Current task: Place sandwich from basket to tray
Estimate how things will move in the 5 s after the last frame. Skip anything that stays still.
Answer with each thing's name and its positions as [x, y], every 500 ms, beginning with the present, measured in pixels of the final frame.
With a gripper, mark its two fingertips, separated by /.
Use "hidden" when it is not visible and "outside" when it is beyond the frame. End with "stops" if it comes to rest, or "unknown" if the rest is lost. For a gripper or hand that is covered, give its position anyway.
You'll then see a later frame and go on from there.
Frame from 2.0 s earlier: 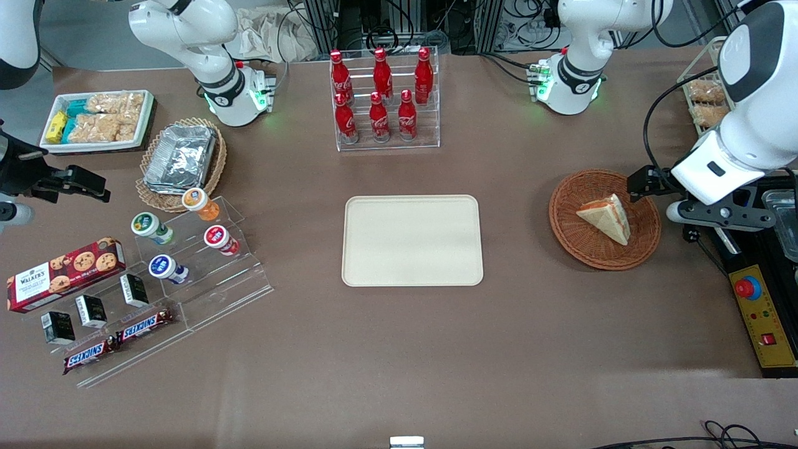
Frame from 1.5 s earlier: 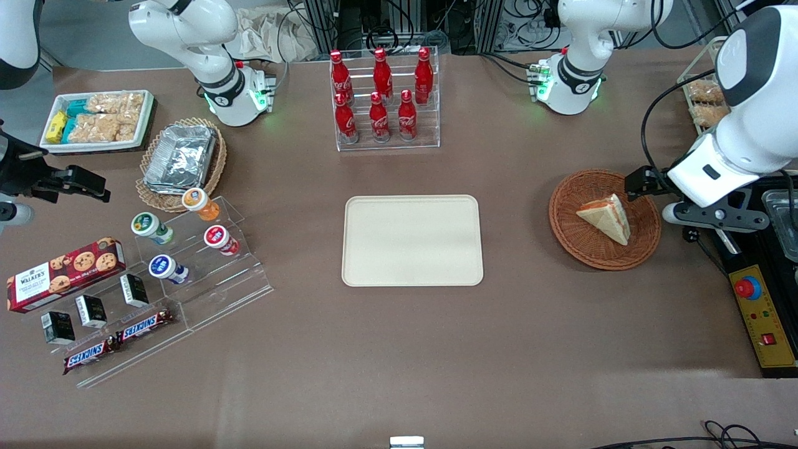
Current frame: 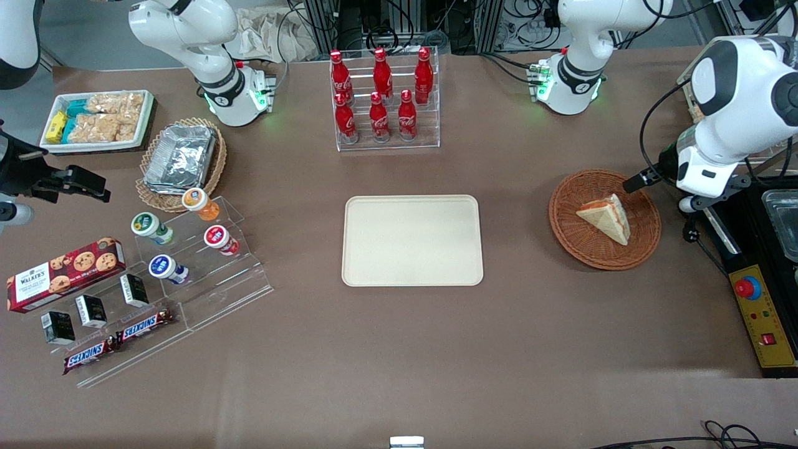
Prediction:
triangular sandwich: [607, 218] [607, 218] [607, 218] [607, 218] [607, 218] [608, 218] [619, 209] [636, 196] [612, 194] [552, 200] [511, 222]
gripper: [627, 190]/[659, 173] [618, 199]/[639, 178] [614, 215]/[628, 190] [605, 219]/[617, 193] [603, 222]/[613, 197] [605, 221]/[610, 209] [612, 210]/[616, 204] [639, 191]/[646, 185] [604, 187]/[614, 183] [546, 192]/[557, 189] [506, 213]/[516, 211]

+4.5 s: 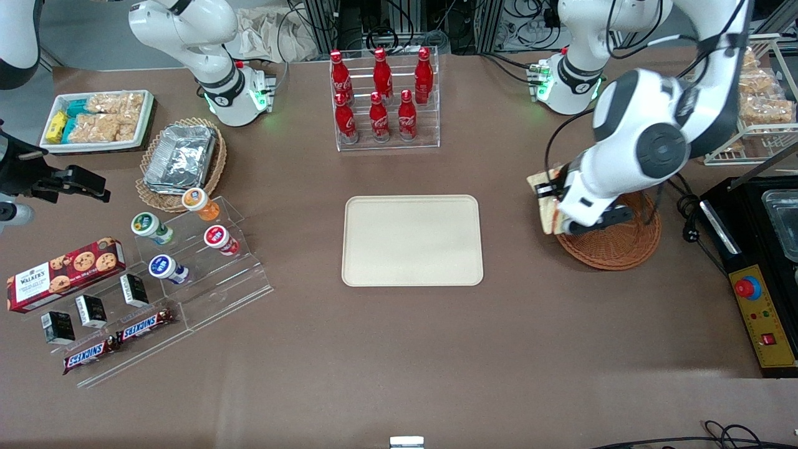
triangular sandwich: [549, 201] [509, 223] hidden hidden hidden hidden [468, 241] stops
gripper: [542, 194]/[553, 191] [504, 214]/[514, 212] [476, 224]/[486, 222] [464, 229]/[474, 228] [463, 231]/[473, 229] [456, 234]/[479, 230] [463, 235]/[497, 228] [514, 231]/[553, 223] [594, 224]/[638, 222] [675, 206]/[724, 205] [693, 196]/[744, 195]

